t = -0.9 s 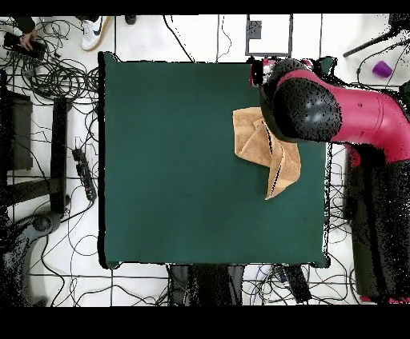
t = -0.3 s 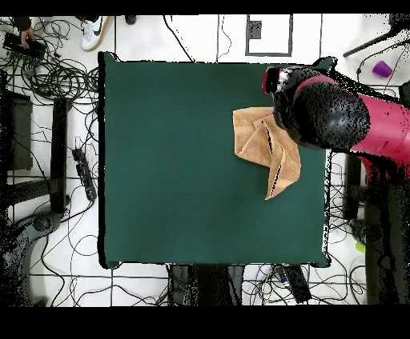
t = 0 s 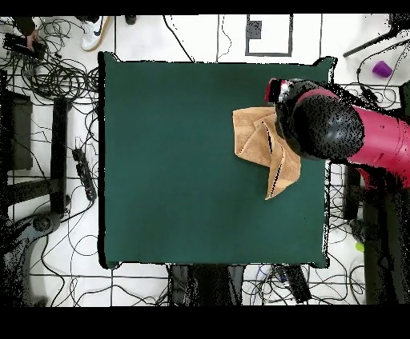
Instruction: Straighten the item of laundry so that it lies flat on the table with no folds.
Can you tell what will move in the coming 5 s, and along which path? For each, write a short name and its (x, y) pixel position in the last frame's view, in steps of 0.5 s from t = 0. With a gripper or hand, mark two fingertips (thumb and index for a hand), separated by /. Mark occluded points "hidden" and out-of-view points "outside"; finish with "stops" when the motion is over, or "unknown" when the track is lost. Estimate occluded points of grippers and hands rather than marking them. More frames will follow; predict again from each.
tan towel: (270, 142) (270, 142) (270, 142) (270, 141) (270, 136) (269, 126) (268, 118) (267, 116) (267, 116) (265, 117) (262, 118)
human hand: (37, 42)/(32, 50) (39, 42)/(37, 50) (40, 42)/(37, 51) (28, 47)/(23, 49) (29, 48)/(24, 50) (30, 48)/(26, 50) (31, 48)/(26, 50) (36, 44)/(31, 47) (69, 27)/(62, 28) outside outside
gripper: (286, 79)/(302, 82) (278, 97)/(292, 100) (252, 111)/(265, 114) (240, 113)/(251, 116) (247, 102)/(258, 106) (252, 91)/(262, 95) (252, 80)/(262, 85) (252, 77)/(262, 82) (252, 77)/(261, 83) (250, 78)/(258, 85) (234, 82)/(240, 90)

